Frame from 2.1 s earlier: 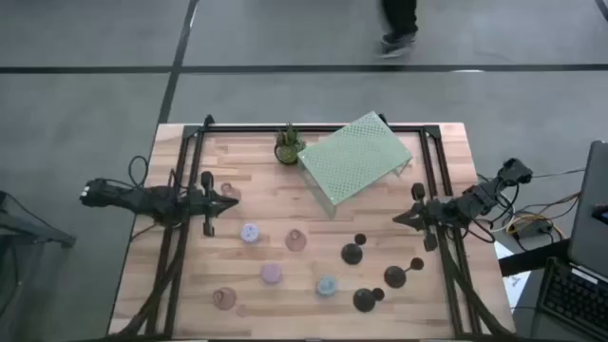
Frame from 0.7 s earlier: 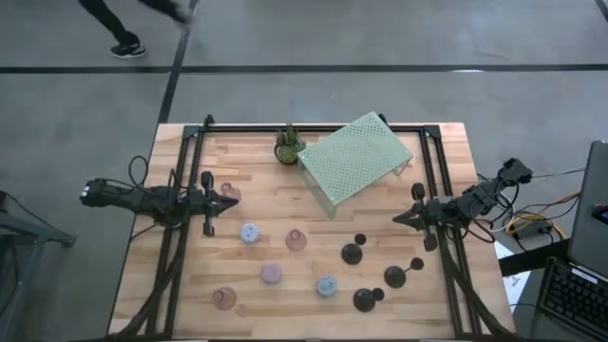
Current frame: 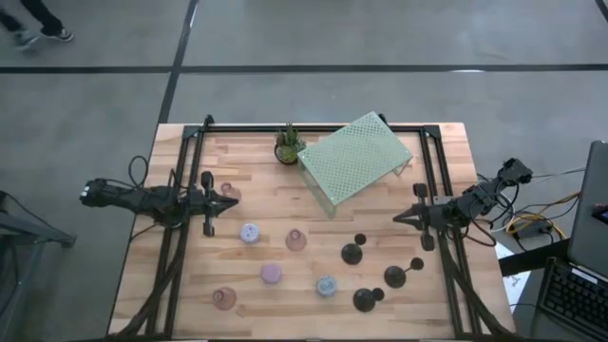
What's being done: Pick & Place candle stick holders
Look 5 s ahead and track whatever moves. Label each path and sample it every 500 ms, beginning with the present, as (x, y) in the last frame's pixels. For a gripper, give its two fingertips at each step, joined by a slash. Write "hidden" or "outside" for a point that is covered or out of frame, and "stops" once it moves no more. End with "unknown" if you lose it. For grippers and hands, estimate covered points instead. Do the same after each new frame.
tall black candlestick holder: (402, 273) (402, 273) (402, 273) (402, 273) (402, 273) (402, 273) (402, 273) (402, 273) (401, 272) (399, 267) (394, 246)
robot's right gripper: (393, 220)/(393, 220) (395, 218)/(395, 218) (404, 227)/(404, 227) (422, 234)/(422, 234) (430, 245)/(429, 244) (429, 256)/(416, 246) (423, 270)/(407, 257) (418, 273)/(404, 261) (412, 273)/(403, 264) (409, 272)/(404, 267) (394, 233)/(391, 227)

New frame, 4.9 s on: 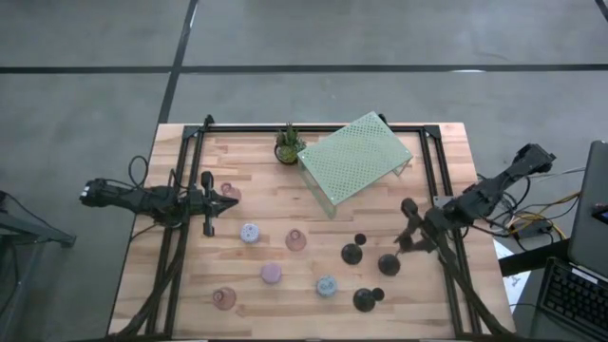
tall black candlestick holder: (394, 256) (394, 202) (407, 162) (394, 139) (380, 116) (375, 106) stops
robot's right gripper: (398, 247)/(394, 241) (403, 186)/(404, 178) (417, 138)/(421, 132) (395, 115)/(400, 111) (380, 83)/(385, 80) (376, 77)/(381, 75) (375, 79)/(380, 76) (375, 81)/(383, 77) (378, 97)/(389, 89) (387, 150)/(387, 134) (411, 208)/(402, 194)

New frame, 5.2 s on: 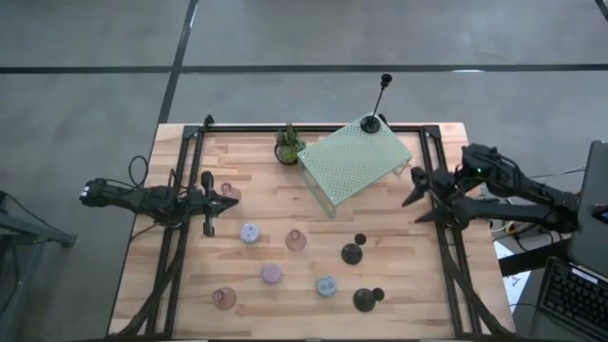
medium black candlestick holder: (368, 299) (368, 299) (368, 299) (368, 299) (368, 299) (368, 299) (370, 294) (375, 285) (381, 256) (389, 211) (404, 170)
robot's right gripper: (415, 222)/(402, 208) (410, 252)/(394, 239) (397, 275)/(383, 261) (387, 293)/(373, 279) (384, 309)/(370, 294) (379, 308)/(367, 296) (377, 305)/(370, 298) (384, 297)/(376, 289) (390, 240)/(387, 232) (399, 198)/(399, 190) (421, 150)/(425, 143)

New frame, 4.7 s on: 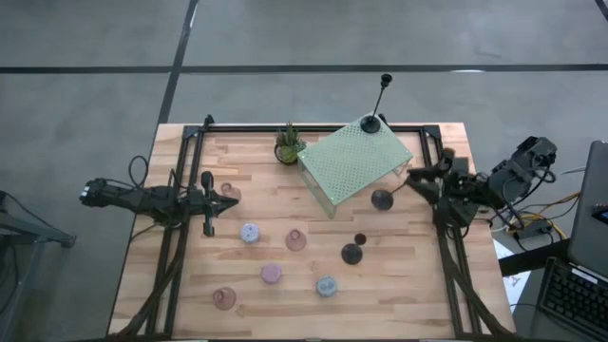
medium black candlestick holder: (393, 192) (410, 155) (408, 144) (390, 136) (391, 129) stops
robot's right gripper: (406, 178)/(408, 170) (425, 139)/(430, 133) (411, 130)/(418, 125) (390, 120)/(397, 115) (389, 110)/(395, 106) (381, 107)/(388, 103) (378, 108)/(385, 104) (382, 106)/(390, 101) (382, 103)/(394, 96) (383, 97)/(398, 87) (376, 139)/(381, 123)

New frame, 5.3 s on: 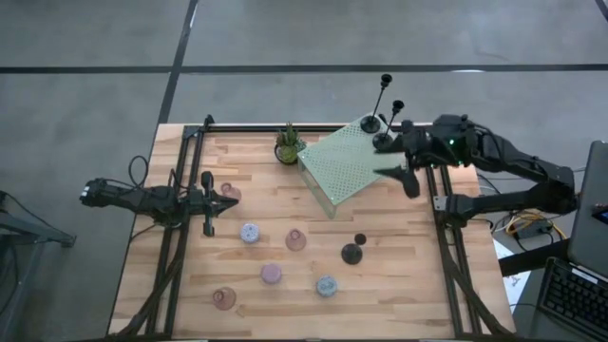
short black candlestick holder: (353, 250) (353, 250) (353, 250) (353, 250) (353, 250) (353, 250) (354, 250) (357, 246) (368, 219) (394, 168) (406, 153)
robot's right gripper: (374, 172)/(374, 156) (374, 218)/(370, 202) (371, 237)/(368, 222) (367, 246)/(362, 232) (360, 251)/(354, 237) (352, 253)/(347, 240) (355, 249)/(352, 240) (356, 247)/(352, 238) (367, 213)/(366, 204) (398, 150)/(403, 143) (415, 134)/(421, 130)

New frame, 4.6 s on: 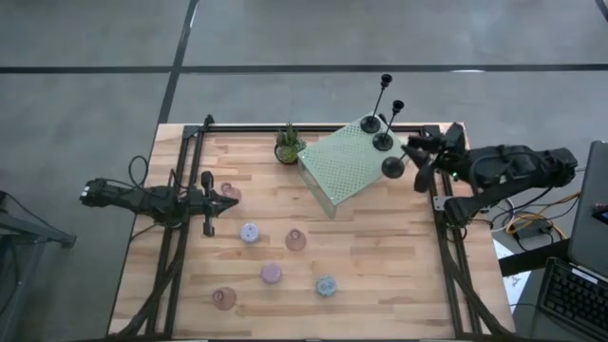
short black candlestick holder: (400, 158) (407, 152) (407, 148) (404, 146) stops
robot's right gripper: (404, 145)/(409, 138) (415, 133)/(421, 129) (412, 128)/(420, 125) (405, 123)/(413, 120) (400, 124)/(408, 121) (399, 120)/(408, 117) (397, 118)/(405, 115) (393, 117)/(401, 114) (393, 117)/(401, 114) (392, 119)/(402, 115) (392, 123)/(404, 118)

